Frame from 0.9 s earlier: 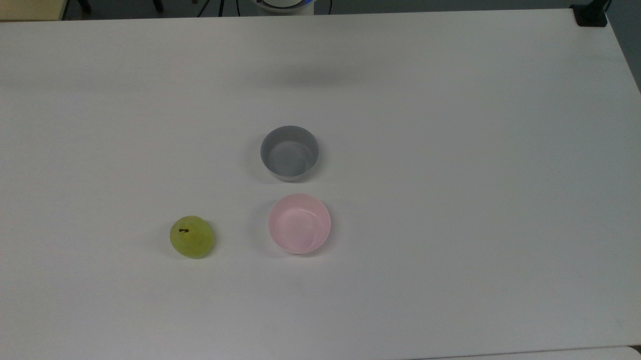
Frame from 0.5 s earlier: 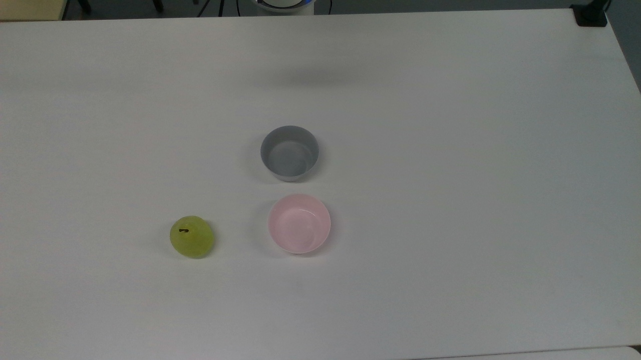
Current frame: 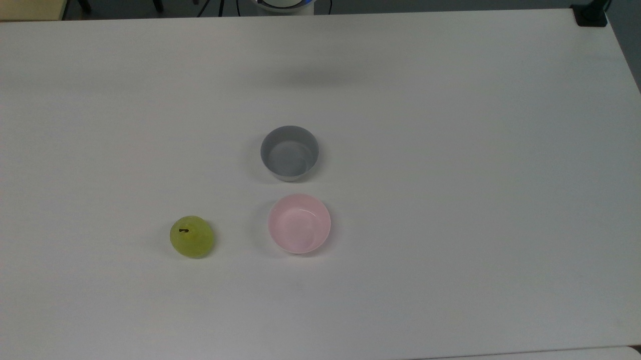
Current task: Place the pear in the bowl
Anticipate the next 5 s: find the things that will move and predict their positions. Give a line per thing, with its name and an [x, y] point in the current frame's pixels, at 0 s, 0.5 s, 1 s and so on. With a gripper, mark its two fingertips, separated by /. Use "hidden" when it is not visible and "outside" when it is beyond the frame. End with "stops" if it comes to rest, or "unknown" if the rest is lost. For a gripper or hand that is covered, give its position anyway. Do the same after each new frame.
gripper: [199, 0]/outside [199, 0]/outside [191, 5]/[249, 1] [161, 39]/[220, 40] [141, 113]/[197, 119] [136, 161]/[191, 169] [147, 201]/[198, 208] [156, 217]/[204, 222] [163, 224]/[208, 228] [169, 232]/[204, 235] [175, 237]/[200, 239]

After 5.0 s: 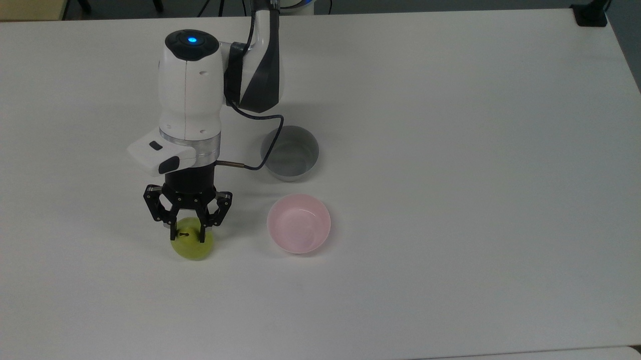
green pear: [192, 239] [189, 235] [227, 214] [277, 207] [291, 209] [298, 221] [302, 229] stops
gripper: [175, 237]/[200, 239] [172, 235]/[198, 237] [195, 210]/[221, 211] [265, 206]/[291, 206] [275, 206]/[300, 207] [284, 219]/[309, 218] [289, 226]/[314, 226] [293, 227]/[316, 226] [278, 221]/[327, 220] [254, 178]/[307, 182] [228, 76]/[283, 86]

